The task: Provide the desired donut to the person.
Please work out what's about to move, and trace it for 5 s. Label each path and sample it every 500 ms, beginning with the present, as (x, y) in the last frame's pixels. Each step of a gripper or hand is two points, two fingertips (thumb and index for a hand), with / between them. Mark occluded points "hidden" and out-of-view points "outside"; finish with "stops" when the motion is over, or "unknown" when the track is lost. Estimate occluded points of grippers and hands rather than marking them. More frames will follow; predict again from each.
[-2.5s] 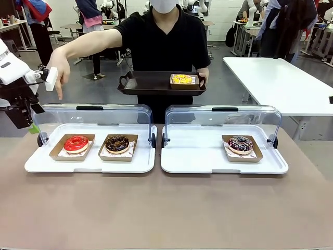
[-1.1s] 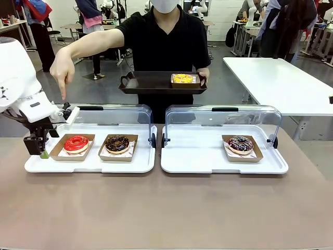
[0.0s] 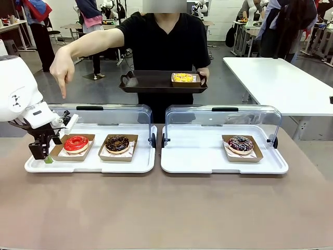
robot's left gripper: (50, 164)/(59, 146) (49, 162)/(58, 145) (50, 161)/(59, 145) (51, 162)/(60, 145) (51, 162)/(60, 145) (51, 162)/(60, 146) (51, 164)/(60, 147) (49, 167)/(59, 151) (48, 168)/(59, 152) (51, 166)/(59, 154) (54, 163)/(57, 158)

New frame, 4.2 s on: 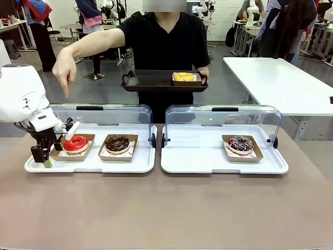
red-glazed donut in a paper box: (73, 147) (74, 147) (72, 147) (62, 147) (52, 148) (46, 125) (40, 103) (39, 93) (39, 92) (57, 89) (86, 82)
dark serving tray with handles: (165, 81) (165, 82) (165, 82) (164, 82) (164, 82) (163, 82) (163, 81) (160, 85) (159, 93) (159, 97) (158, 97)
yellow-topped donut in a paper box: (187, 79) (187, 80) (187, 80) (187, 80) (187, 80) (187, 80) (187, 79) (187, 83) (188, 91) (188, 95) (188, 95)
human hand on the left: (71, 82)/(67, 97) (70, 84)/(66, 99) (73, 84)/(69, 98) (94, 79)/(91, 89) (116, 73)/(114, 81) (120, 73)/(117, 81) (124, 73)/(119, 81) (121, 76)/(115, 85) (117, 83)/(110, 94) (115, 86)/(109, 98) (114, 86)/(108, 98)
human hand on the right: (201, 72)/(203, 82) (201, 72)/(203, 82) (201, 73)/(203, 82) (201, 73)/(204, 83) (201, 73)/(204, 83) (202, 72)/(205, 82) (203, 72)/(206, 82) (206, 74)/(208, 86) (205, 81)/(209, 94) (203, 84)/(210, 98) (203, 84)/(210, 98)
robot's left gripper: (52, 166)/(58, 158) (55, 162)/(57, 159) (55, 161)/(56, 160) (52, 161)/(52, 160) (25, 158)/(25, 158) (10, 133)/(10, 132) (5, 100)/(5, 100) (4, 101)/(5, 101) (5, 101)/(5, 101) (5, 100)/(5, 100) (40, 65)/(40, 65)

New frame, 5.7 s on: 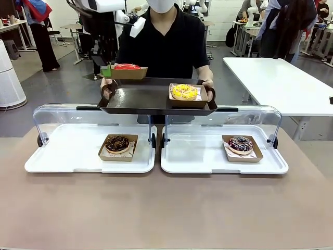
red-glazed donut in a paper box: (126, 72) (128, 82) (131, 87) (130, 90) (128, 91) (126, 91) (125, 92) (129, 86) (153, 81) (191, 78) (225, 78)
dark serving tray with handles: (158, 97) (157, 96) (158, 95) (157, 95) (156, 95) (155, 95) (153, 96) (156, 90) (179, 84) (211, 79) (233, 75)
yellow-topped donut in a paper box: (188, 95) (187, 95) (187, 94) (187, 94) (185, 94) (184, 93) (182, 94) (185, 87) (202, 79) (227, 73) (240, 68)
human hand on the left: (112, 85)/(108, 97) (112, 85)/(107, 96) (112, 85)/(108, 96) (112, 85)/(107, 96) (110, 84)/(106, 95) (109, 83)/(104, 94) (106, 83)/(101, 94) (110, 79)/(106, 91) (134, 76)/(133, 87) (172, 76)/(177, 84) (212, 79)/(214, 85)
human hand on the right: (203, 84)/(210, 98) (203, 83)/(209, 98) (203, 83)/(210, 97) (202, 83)/(209, 97) (201, 82)/(208, 96) (200, 82)/(206, 95) (198, 83)/(204, 96) (199, 78)/(205, 90) (209, 73)/(217, 80) (222, 66)/(228, 70) (225, 62)/(231, 64)
robot's left gripper: (109, 76)/(109, 76) (112, 87)/(113, 86) (113, 91)/(113, 90) (114, 94)/(117, 90) (111, 94)/(118, 85) (108, 93)/(117, 82) (39, 94)/(60, 80) (1, 118)/(24, 101) (1, 118)/(24, 101) (4, 111)/(25, 95) outside/(12, 83)

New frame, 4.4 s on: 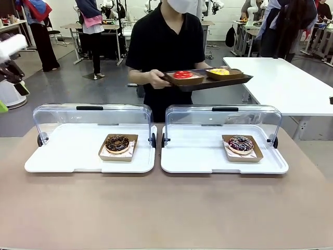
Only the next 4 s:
red-glazed donut in a paper box: (184, 78) (221, 79) (245, 77) (266, 81) (282, 86) (292, 92) (295, 95) stops
dark serving tray with handles: (206, 80) (231, 76) (244, 74) (262, 77) (276, 82) (286, 88) (289, 90) stops
yellow-topped donut in a paper box: (224, 74) (239, 68) (244, 66) (257, 70) (270, 74) (279, 80) (282, 83) stops
human hand on the left: (164, 75)/(170, 84) (205, 79)/(208, 85) (238, 79)/(239, 84) (263, 85)/(265, 90) (284, 92)/(282, 96) (295, 98)/(294, 103) (298, 101)/(298, 105) stops
human hand on the right: (221, 67)/(227, 71) (225, 62)/(231, 64) (225, 60)/(232, 62) (236, 63)/(243, 65) (249, 66)/(255, 70) (259, 71)/(265, 76) (261, 74)/(267, 78) stops
robot's left gripper: (4, 115)/(25, 99) outside/(14, 83) outside/(11, 94) stops

